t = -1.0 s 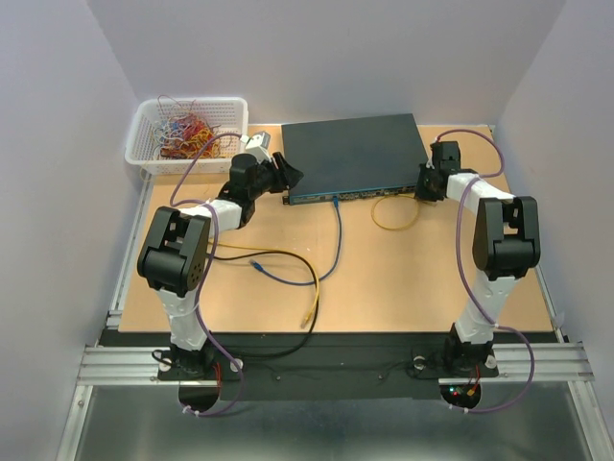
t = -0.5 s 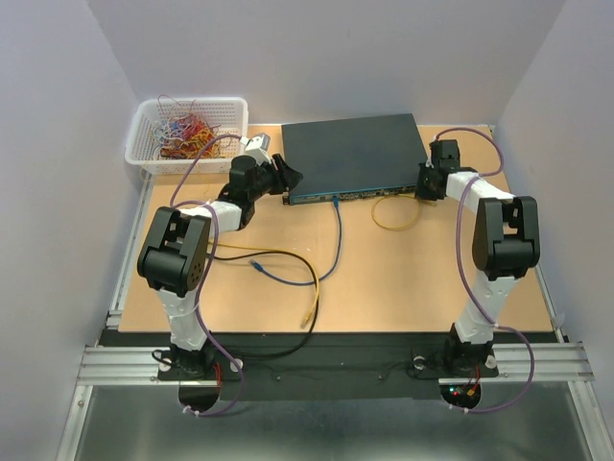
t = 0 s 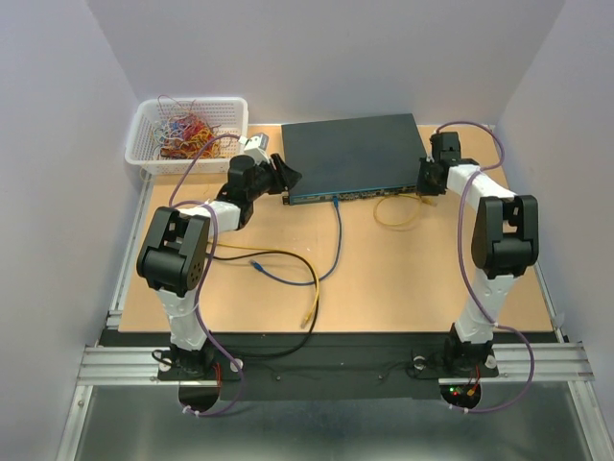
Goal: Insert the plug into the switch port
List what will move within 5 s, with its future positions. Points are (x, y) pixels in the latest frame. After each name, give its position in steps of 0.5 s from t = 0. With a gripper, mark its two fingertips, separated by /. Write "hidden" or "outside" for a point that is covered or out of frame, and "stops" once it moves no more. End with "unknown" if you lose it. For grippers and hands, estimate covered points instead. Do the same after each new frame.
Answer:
robot's left gripper: (291, 176)/(301, 175) (289, 177)/(299, 176) (289, 178)/(298, 177) (288, 180)/(298, 179) (286, 173)/(296, 172) (279, 169)/(290, 168) (272, 169)/(284, 168) (267, 169)/(280, 168) (255, 180)/(269, 178) (193, 215)/(210, 208) (143, 261)/(166, 251)
robot's right gripper: (422, 192)/(422, 192) (422, 194)/(422, 194) (422, 192)/(422, 192) (421, 192)/(421, 192) (422, 191)/(422, 191) (420, 191)/(420, 191) (414, 187)/(438, 185) (418, 140)/(447, 145) (401, 167)/(424, 170) (394, 210)/(416, 221) (398, 226)/(422, 234)

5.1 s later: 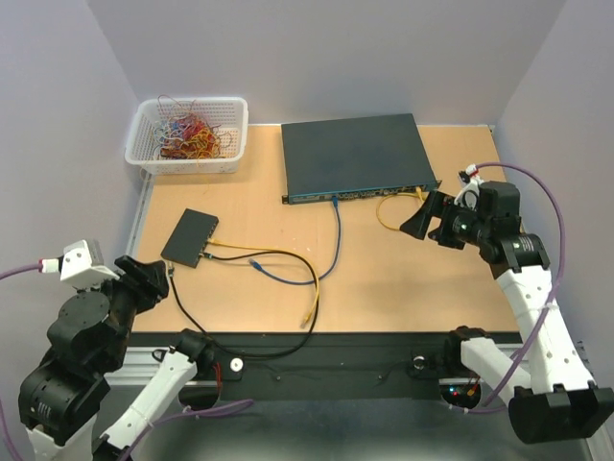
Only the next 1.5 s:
robot's left gripper: (141, 268)/(165, 259) (128, 290)/(154, 282) (126, 291)/(153, 283) (124, 293)/(150, 285)

